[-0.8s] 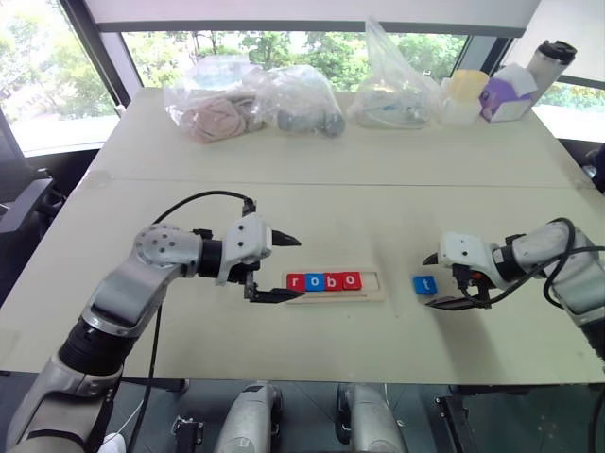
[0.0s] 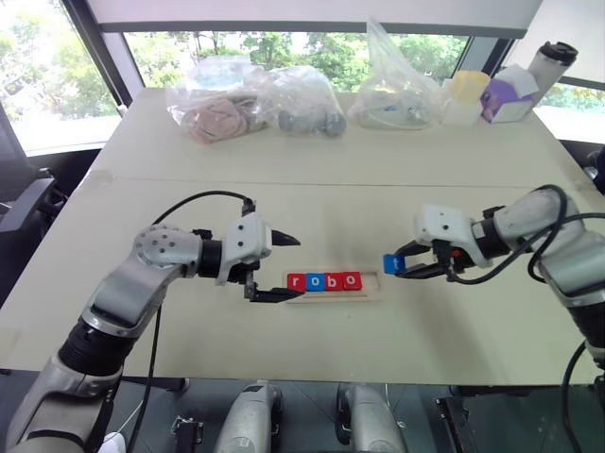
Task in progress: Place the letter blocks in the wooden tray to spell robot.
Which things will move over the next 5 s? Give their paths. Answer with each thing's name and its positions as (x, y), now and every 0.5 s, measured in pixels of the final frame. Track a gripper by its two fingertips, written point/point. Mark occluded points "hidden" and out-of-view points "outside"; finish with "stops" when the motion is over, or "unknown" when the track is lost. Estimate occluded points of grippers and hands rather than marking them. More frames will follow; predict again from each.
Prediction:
blue letter t block: (394, 264) (372, 274) (371, 280) (368, 279) (368, 279) (368, 276) (367, 272) stops
right gripper: (393, 255)/(395, 276) (372, 265)/(373, 285) (370, 271)/(372, 290) (368, 270)/(370, 289) (367, 269)/(369, 289) (366, 263)/(371, 295) (368, 251)/(372, 291) (374, 242)/(372, 280) (372, 241)/(370, 278) (375, 246)/(375, 285) (383, 251)/(383, 294)

